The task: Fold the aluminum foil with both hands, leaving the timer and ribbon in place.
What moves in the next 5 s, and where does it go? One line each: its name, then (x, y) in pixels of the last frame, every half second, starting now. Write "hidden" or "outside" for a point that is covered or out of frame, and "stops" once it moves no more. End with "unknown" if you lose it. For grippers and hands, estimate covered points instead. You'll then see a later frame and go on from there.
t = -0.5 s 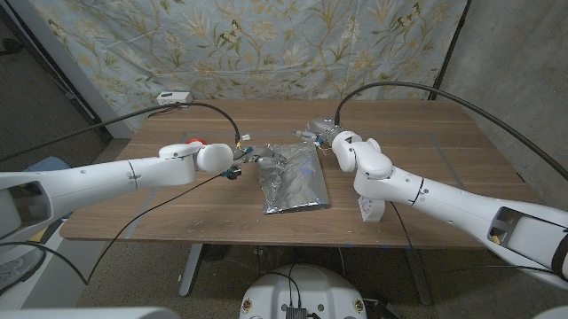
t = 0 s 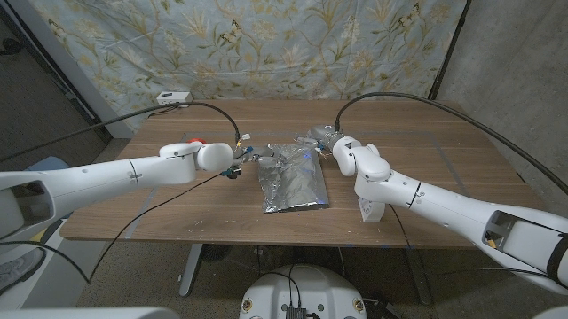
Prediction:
robot's right hand: (302, 138) (303, 143) (303, 147) (304, 149) (301, 144) (300, 139) (302, 139) (306, 142) (306, 148) (304, 152) (304, 156)

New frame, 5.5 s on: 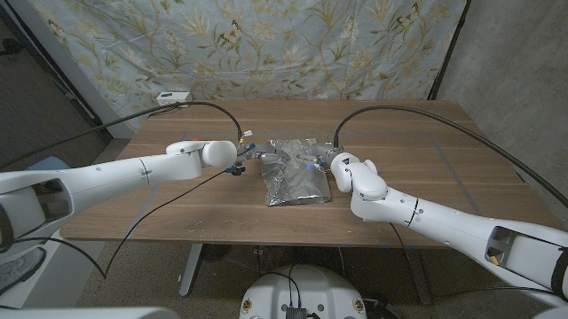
robot's right hand: (305, 158) (305, 156) (303, 147) (306, 147) (308, 153) (310, 160) (309, 165) (310, 169) (312, 173) stops

